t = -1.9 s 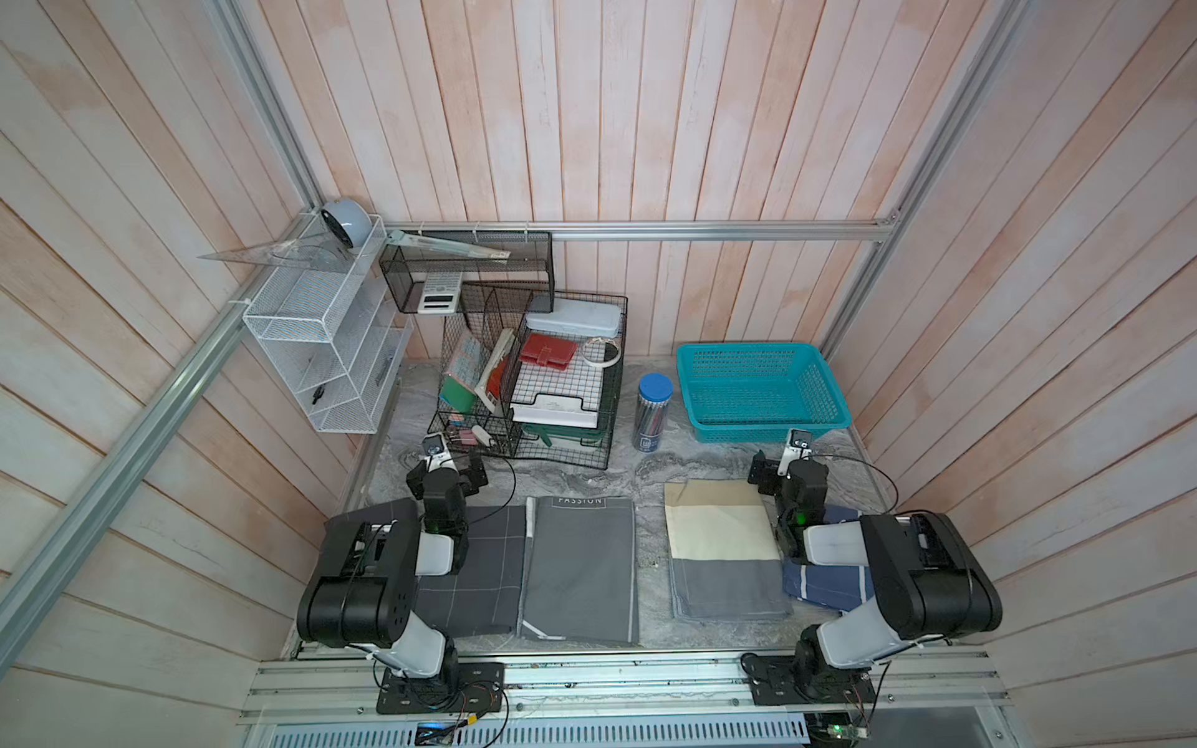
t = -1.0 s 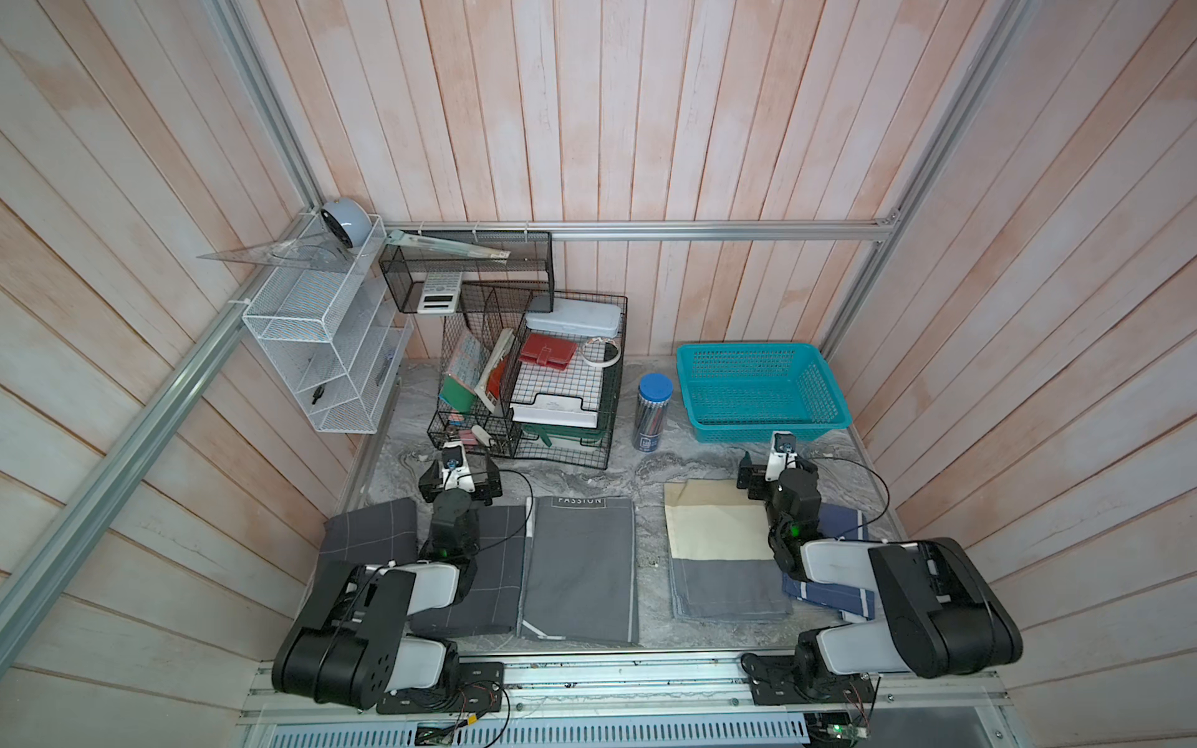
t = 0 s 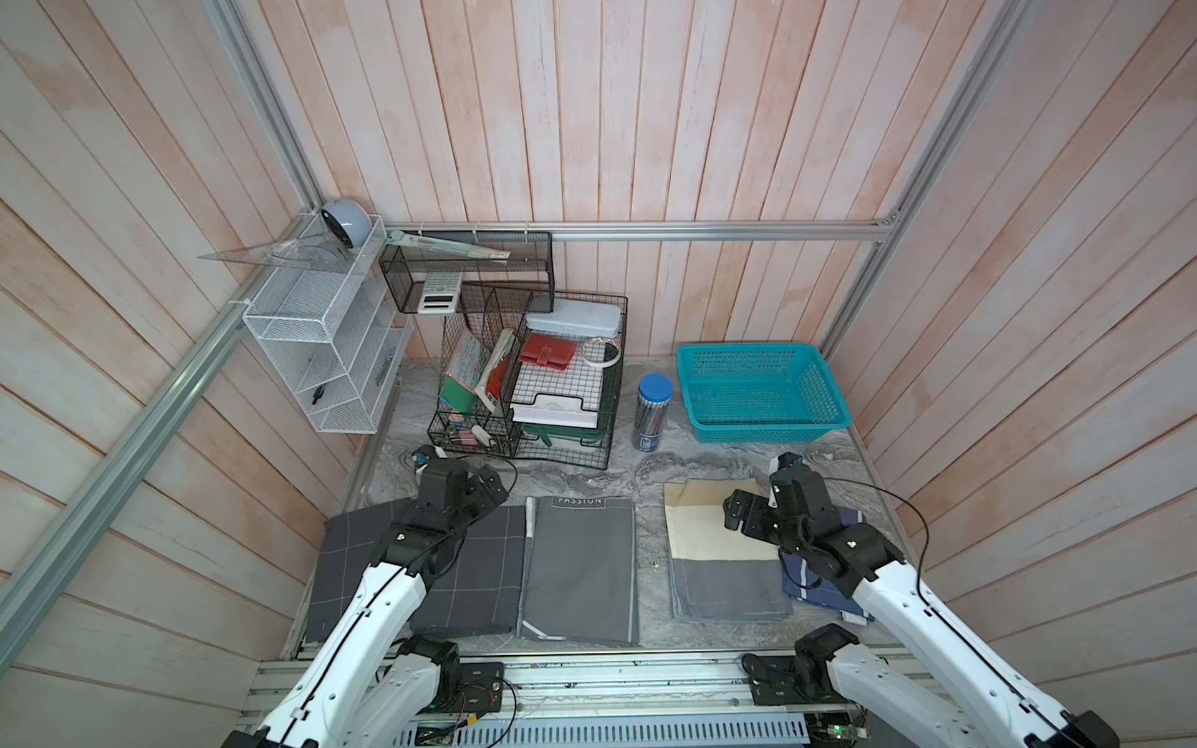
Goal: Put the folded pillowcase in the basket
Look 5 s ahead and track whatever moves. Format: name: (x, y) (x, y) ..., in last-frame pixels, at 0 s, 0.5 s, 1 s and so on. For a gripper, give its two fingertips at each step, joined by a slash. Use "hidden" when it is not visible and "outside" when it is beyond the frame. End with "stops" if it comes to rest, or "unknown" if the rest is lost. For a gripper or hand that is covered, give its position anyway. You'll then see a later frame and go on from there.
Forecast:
beige and grey folded pillowcase: (724, 550) (724, 550) (718, 548) (717, 547) (716, 546) (713, 543) (671, 527) (655, 518) (655, 513) (690, 493) (751, 421)
robot's left gripper: (454, 503)/(496, 476) (520, 509)/(568, 499) (587, 483)/(629, 485) (639, 480)/(674, 489) (648, 490)/(676, 499) (662, 497)/(664, 498) (638, 463)/(641, 463) (617, 477)/(620, 476) (616, 479)/(619, 478) (634, 473)/(637, 473) (700, 415)/(704, 415)
robot's right gripper: (726, 503)/(771, 517) (681, 526)/(724, 534) (680, 517)/(723, 523) (722, 516)/(765, 530) (726, 521)/(769, 536) (731, 521)/(774, 537) (723, 532)/(767, 550) (694, 549)/(727, 567) (676, 550)/(689, 557) (727, 517)/(731, 519) (791, 442)/(795, 445)

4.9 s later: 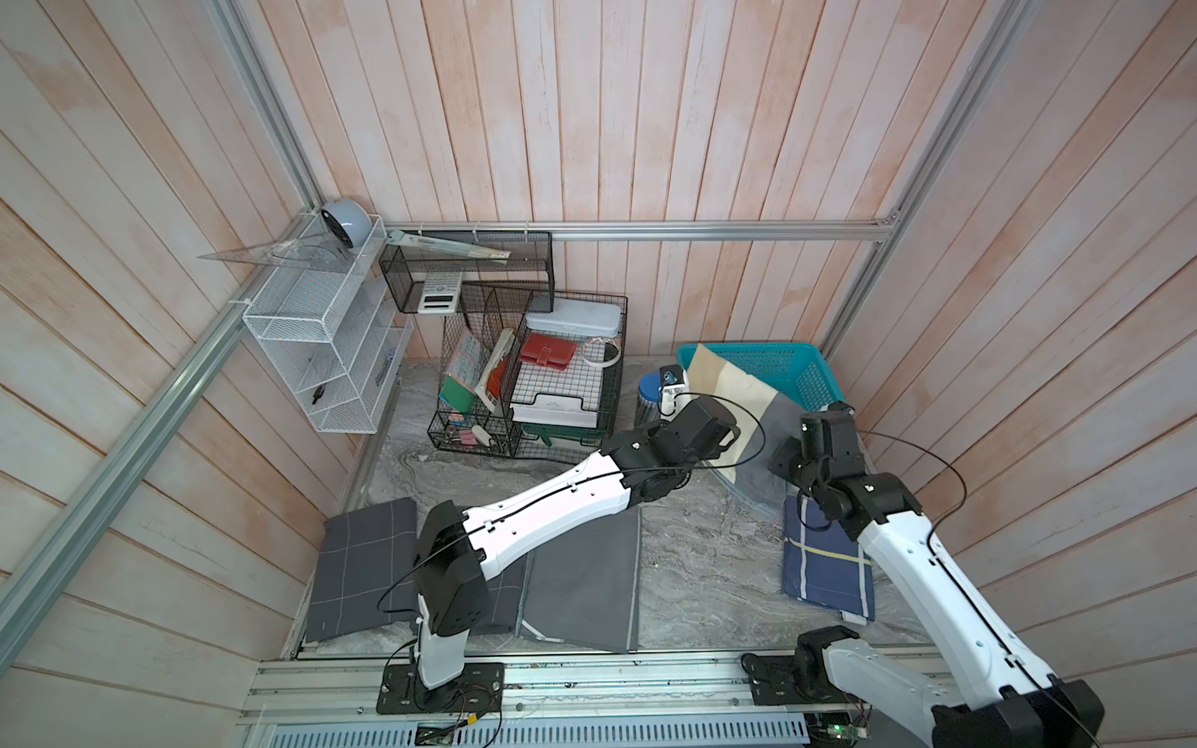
beige and grey folded pillowcase: (750, 424) (756, 395) (753, 389) (750, 399) (751, 413) (763, 418) (768, 418) (764, 419) (746, 417) (739, 417) (737, 420)
teal plastic basket: (759, 391) (759, 391) (759, 391) (762, 399) (763, 412) (763, 418) stops
robot's left gripper: (692, 422)/(695, 422) (727, 381)/(730, 380) (728, 376)/(731, 376) (727, 387)/(730, 387) (718, 416)/(721, 416) (740, 401)/(743, 401) (727, 406)/(730, 406) (721, 422)/(724, 422) (712, 421)/(714, 421) (706, 420)/(709, 420) (700, 424)/(717, 423)
robot's right gripper: (786, 453)/(790, 456) (801, 401)/(805, 403) (776, 392)/(780, 394) (759, 413)/(763, 414) (754, 433)/(758, 434) (793, 420)/(798, 421) (795, 417)/(799, 419) (792, 421)/(796, 423) (779, 421)/(783, 423) (771, 423)/(774, 425) (768, 414)/(782, 420)

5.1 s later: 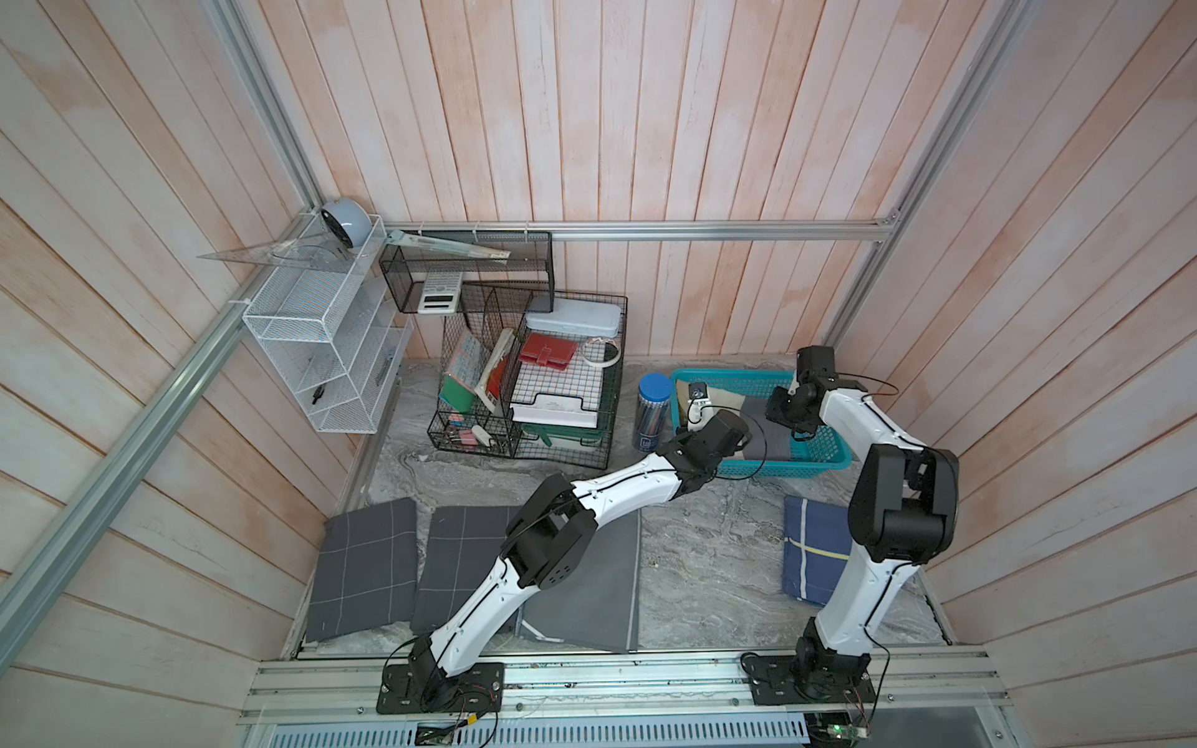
plain grey folded pillowcase: (580, 574) (580, 574) (580, 574) (580, 574) (580, 574) (580, 574) (580, 574) (580, 574) (580, 574) (605, 567) (623, 562)
robot's left gripper: (701, 422)/(719, 421) (693, 406)/(721, 403) (664, 412)/(696, 408) (649, 414)/(681, 408) (642, 414)/(674, 407) (638, 413)/(672, 407) (614, 421)/(653, 413) (552, 459)/(599, 450) (483, 497)/(533, 480) (464, 511)/(514, 490) (509, 513)/(558, 504)
robot's right gripper: (770, 413)/(783, 419) (772, 417)/(794, 426) (766, 431)/(781, 437) (784, 414)/(786, 415) (780, 426)/(783, 427) (772, 418)/(797, 425) (761, 420)/(787, 428) (740, 460)/(776, 466) (641, 554)/(674, 536) (625, 587)/(655, 563) (661, 547)/(695, 530)

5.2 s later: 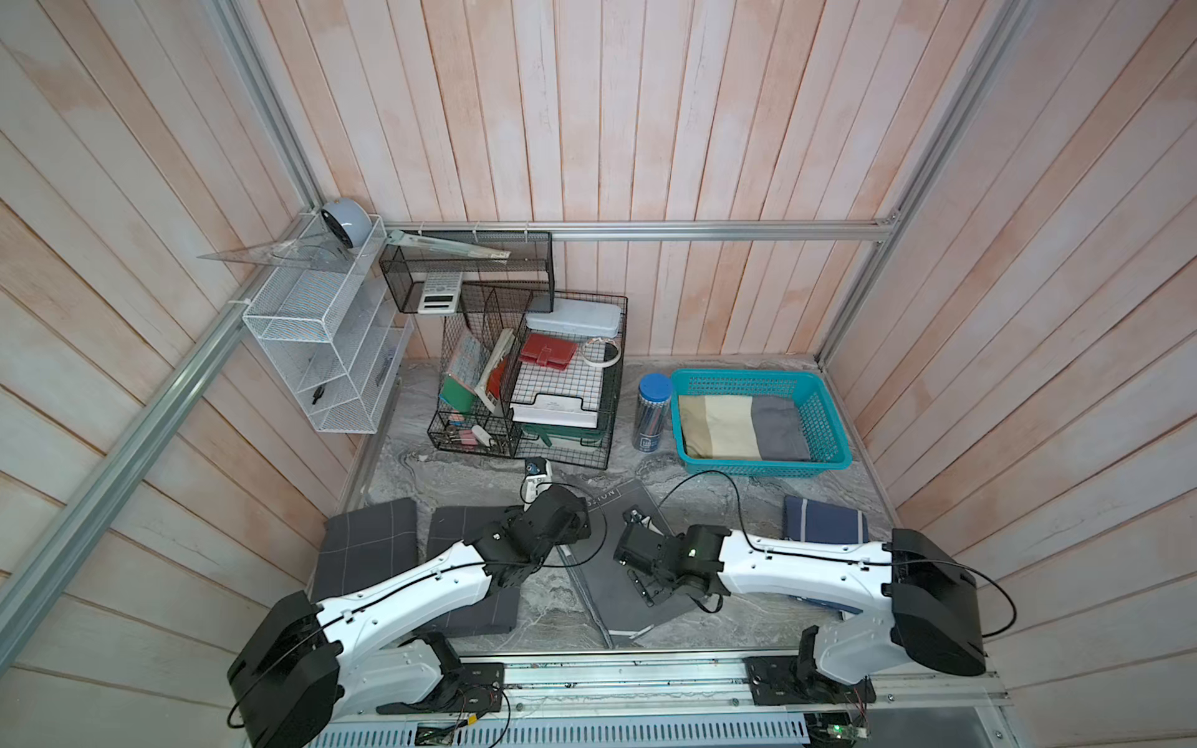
plain grey folded pillowcase: (625, 561) (629, 558) (641, 546) (636, 546) (637, 547) (646, 545) (664, 534) (710, 487) (754, 439) (768, 420) (770, 410)
robot's left gripper: (535, 510)/(582, 505) (562, 530)/(604, 527) (569, 550)/(609, 548) (554, 515)/(596, 509) (571, 519)/(605, 518) (593, 530)/(604, 530) (611, 522)/(614, 522) (671, 469)/(675, 470) (722, 420)/(726, 420) (728, 399)/(731, 399) (729, 397)/(732, 397)
robot's right gripper: (643, 578)/(674, 556) (662, 587)/(696, 571) (680, 552)/(717, 544) (683, 562)/(720, 566) (679, 566)/(707, 577) (688, 569)/(691, 571) (709, 551)/(712, 552) (746, 506)/(749, 506) (795, 447)/(797, 448) (804, 422)/(806, 423) (805, 405)/(807, 406)

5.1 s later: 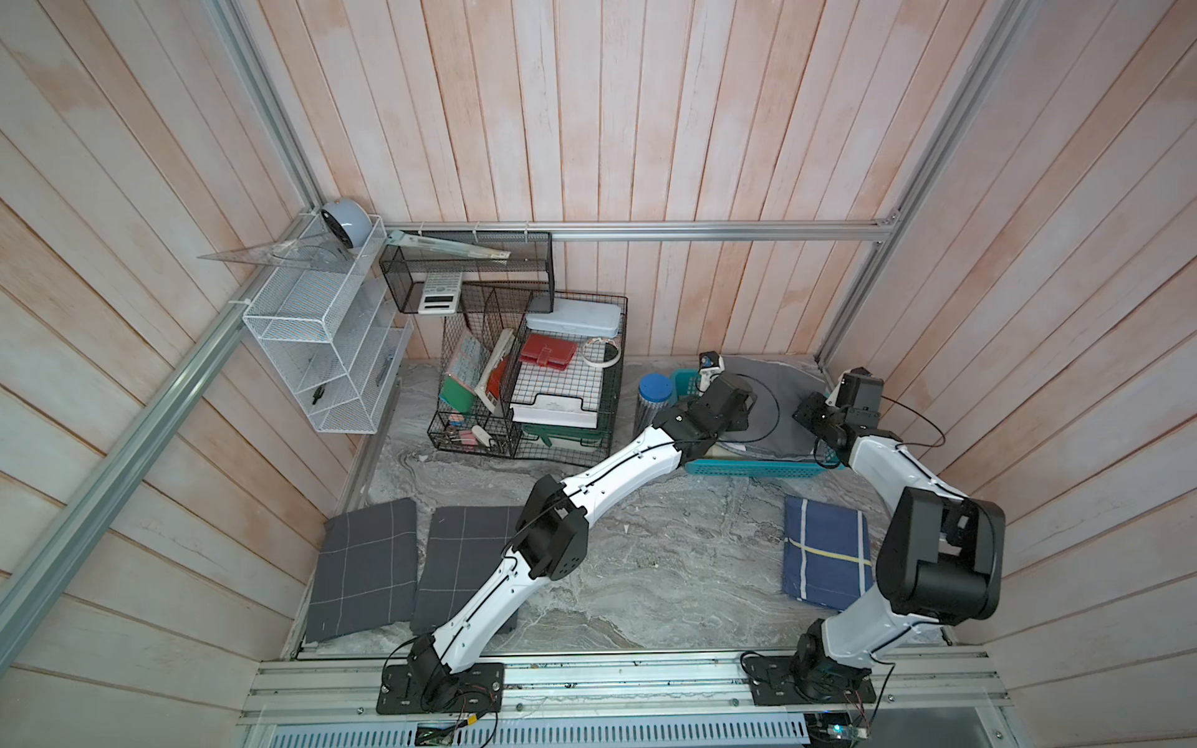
plain grey folded pillowcase: (771, 408) (761, 413) (754, 421) (750, 424) stops
dark checked folded pillowcase: (469, 568) (469, 568) (469, 568) (469, 568) (469, 568) (469, 568) (469, 568) (469, 568) (472, 568) (512, 562) (559, 554)
robot's left gripper: (728, 401)/(731, 400) (718, 414)/(721, 413) (712, 421)/(716, 420) (698, 424)/(721, 420) (695, 389)/(726, 384) (653, 426)/(690, 423) (571, 436)/(611, 428) (492, 484)/(533, 465) (474, 565)/(515, 541) (538, 565)/(580, 549) (566, 534)/(609, 521)
robot's right gripper: (803, 407)/(805, 408) (791, 417)/(793, 419) (784, 421)/(785, 423) (780, 409)/(793, 420) (773, 394)/(794, 406) (774, 411)/(793, 425) (743, 393)/(764, 406) (696, 432)/(720, 440) (674, 467)/(703, 467) (663, 509)/(693, 503) (671, 524)/(701, 519)

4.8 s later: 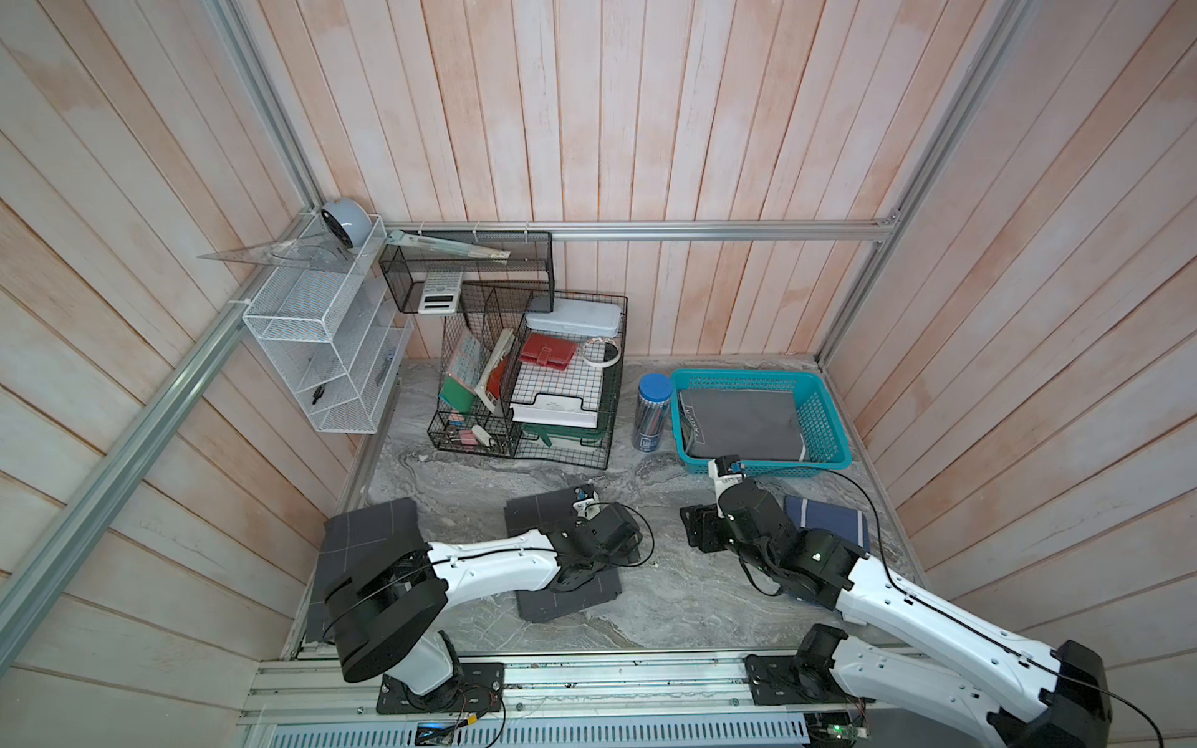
dark checked folded pillowcase: (559, 554) (559, 554) (570, 551) (598, 547) (606, 549) (614, 547) (647, 550) (647, 550) (653, 555) (687, 535) (714, 497)
robot's left gripper: (589, 553)/(631, 542) (520, 523)/(564, 506) (522, 522)/(564, 507) (555, 550)/(599, 542) (532, 523)/(574, 508) (563, 535)/(598, 530) (569, 540)/(604, 532) (581, 528)/(613, 521) (608, 535)/(621, 533) (635, 524)/(638, 524) (673, 465)/(677, 465)
robot's right gripper: (681, 512)/(712, 508) (614, 563)/(642, 548) (589, 590)/(615, 568) (649, 561)/(679, 550) (624, 562)/(653, 549) (639, 574)/(669, 564) (679, 540)/(711, 537) (691, 556)/(722, 561) (689, 556)/(700, 558) (723, 534)/(726, 535) (762, 478)/(767, 479)

